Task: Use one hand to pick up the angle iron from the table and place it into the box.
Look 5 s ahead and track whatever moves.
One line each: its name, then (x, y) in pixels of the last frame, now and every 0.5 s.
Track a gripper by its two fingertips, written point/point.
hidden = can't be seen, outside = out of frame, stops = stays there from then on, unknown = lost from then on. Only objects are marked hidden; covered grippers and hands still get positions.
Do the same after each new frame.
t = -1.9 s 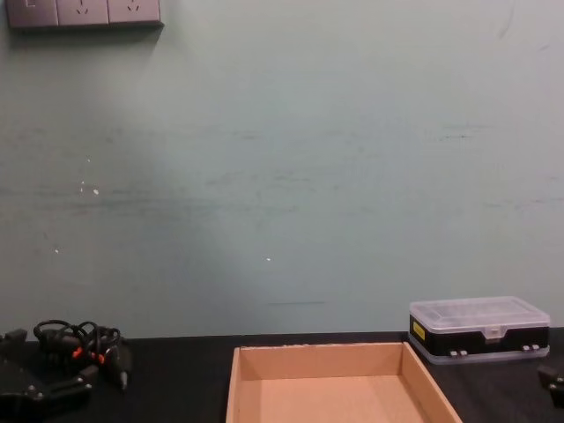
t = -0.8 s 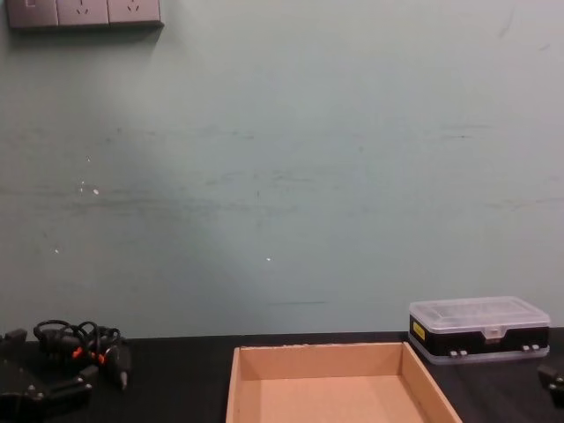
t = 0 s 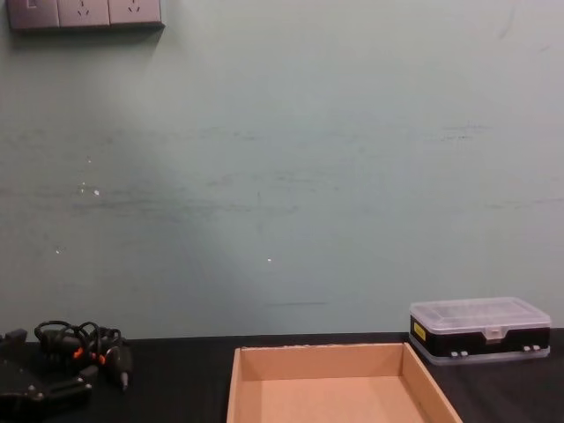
robot's right gripper: outside outside outside outside outside outside outside outside outside (399, 366)/(431, 358) (355, 343)/(382, 335)

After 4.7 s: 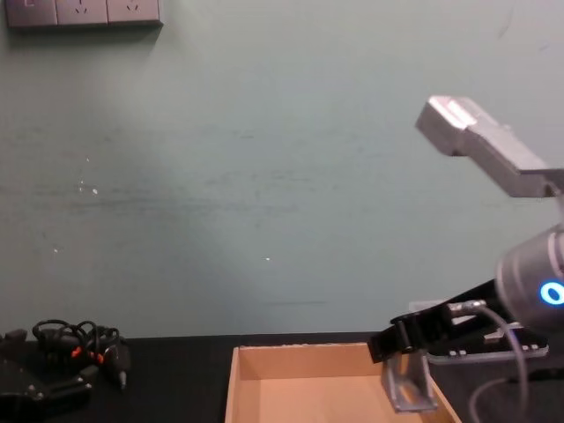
silver angle bracket: (408, 380) (395, 376) (383, 372) (376, 373) (377, 381) (378, 386) stops
robot's right gripper: (378, 352)/(408, 344) (342, 339)/(369, 331) (343, 346)/(369, 337) (352, 350)/(378, 341) (347, 351)/(382, 338) (338, 356)/(394, 335) (350, 340)/(409, 321) (375, 421)/(443, 388) outside outside outside

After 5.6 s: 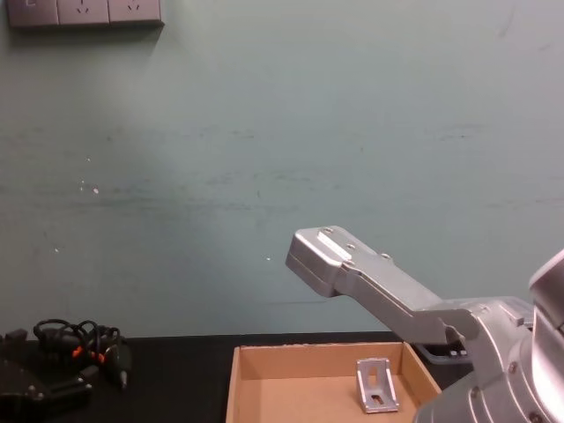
silver angle bracket: hidden hidden hidden hidden (329, 389) (319, 377) (315, 375) (315, 377) (315, 382) (315, 386) (315, 387)
robot's right gripper: outside outside outside (294, 421)/(327, 406) (291, 357)/(320, 344) (284, 356)/(310, 344) (285, 357)/(310, 345) (282, 358)/(311, 344) (270, 363)/(323, 339) (268, 362)/(323, 334) (308, 378)/(366, 339)

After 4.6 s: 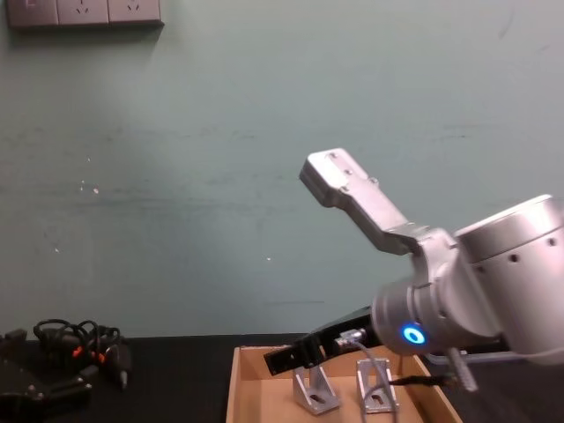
robot's right gripper: (270, 363)/(326, 333) (319, 385)/(377, 343) outside/(402, 407) outside outside outside outside outside outside outside outside

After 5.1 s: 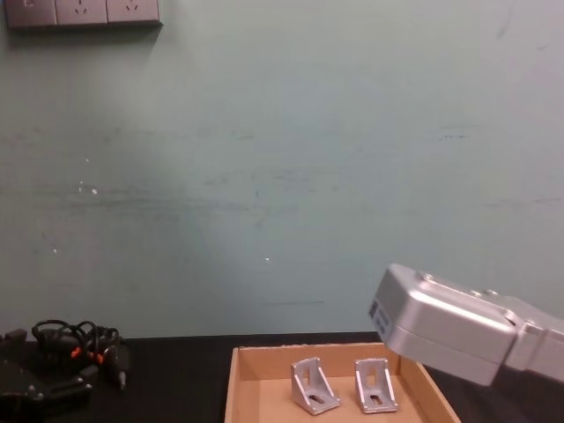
silver angle bracket: hidden hidden hidden (307, 411) (344, 406) (342, 403) (334, 414) stops
robot's right gripper: outside outside outside (302, 398)/(305, 393) (335, 393)/(338, 389) (334, 389)/(337, 386) (327, 397)/(340, 382) (318, 409)/(348, 375) (319, 371)/(363, 338) (381, 312)/(439, 293) (395, 317)/(456, 299)

